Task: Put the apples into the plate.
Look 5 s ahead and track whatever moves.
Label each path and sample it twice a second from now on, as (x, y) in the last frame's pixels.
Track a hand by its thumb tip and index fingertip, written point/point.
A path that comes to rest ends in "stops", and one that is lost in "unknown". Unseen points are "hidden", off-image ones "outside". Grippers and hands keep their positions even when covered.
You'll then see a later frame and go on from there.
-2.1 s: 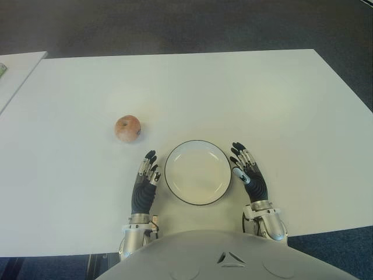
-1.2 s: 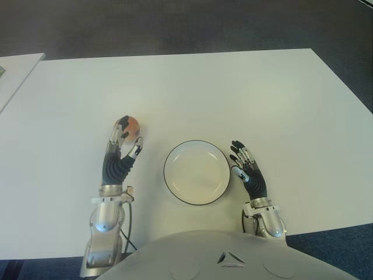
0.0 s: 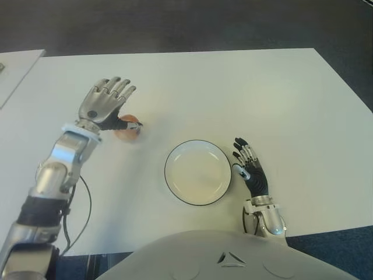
red apple: (128, 129) (128, 128) (128, 126) (129, 124) (128, 124) (127, 123) (126, 123) (126, 122) (135, 113) (144, 104) (170, 113)
left robot hand: (143, 125)/(136, 87) (140, 127)/(133, 95) (141, 132)/(135, 103) (142, 135)/(136, 108) (142, 135)/(134, 108) (141, 134)/(132, 110) (141, 132)/(131, 110) (143, 131)/(131, 110) (152, 126)/(141, 99) (161, 121)/(152, 87) (185, 134)/(180, 96)
right robot hand: (234, 164)/(238, 138) (236, 165)/(239, 138) (238, 165)/(242, 138) (241, 166)/(244, 138) (242, 166)/(246, 138) (244, 166)/(248, 137) (247, 166)/(251, 136) (248, 164)/(252, 135) stops

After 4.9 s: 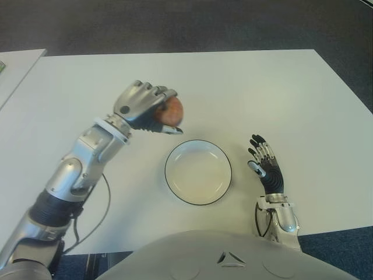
red apple: (167, 111) (186, 125) (209, 149) (207, 157) (205, 165) (203, 165) (201, 164) (202, 165) (201, 166) (199, 169) (199, 168)
left robot hand: (183, 132)/(177, 94) (198, 148)/(198, 107) (216, 173)/(222, 131) (215, 180)/(219, 140) (214, 187)/(216, 149) (213, 185)/(213, 150) (213, 184)/(211, 150) (212, 184)/(212, 150) (210, 185)/(211, 151) (208, 190)/(212, 153) (209, 189)/(215, 151)

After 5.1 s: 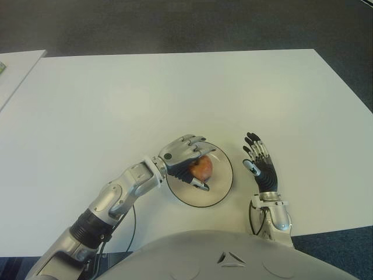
red apple: (199, 168) (199, 163) (193, 147) (188, 145) (197, 156) (209, 158) (214, 172) (206, 185) (200, 188) (199, 185) (201, 185)
left robot hand: (209, 189)/(216, 150) (210, 183)/(214, 142) (208, 160)/(200, 123) (203, 159)/(195, 120) (202, 160)/(197, 121) (201, 162)/(198, 123) (201, 162)/(198, 123) (194, 152)/(189, 116) (156, 148)/(149, 128) (139, 153)/(131, 140) (143, 164)/(134, 147)

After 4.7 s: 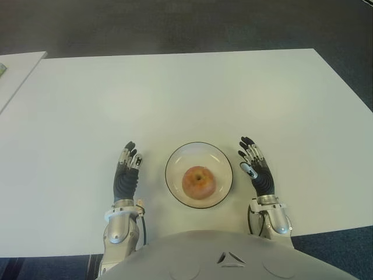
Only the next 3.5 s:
left robot hand: (140, 155)/(132, 142) (145, 169)/(136, 150) (152, 166)/(145, 148) (159, 163)/(155, 146) (163, 160)/(162, 144) (159, 162)/(161, 142) (158, 162)/(159, 142) (157, 160)/(156, 142)
right robot hand: (241, 163)/(244, 137) (241, 163)/(244, 138) (243, 164)/(246, 139) (246, 165)/(248, 140) (248, 165)/(250, 140) (249, 165)/(251, 141) stops

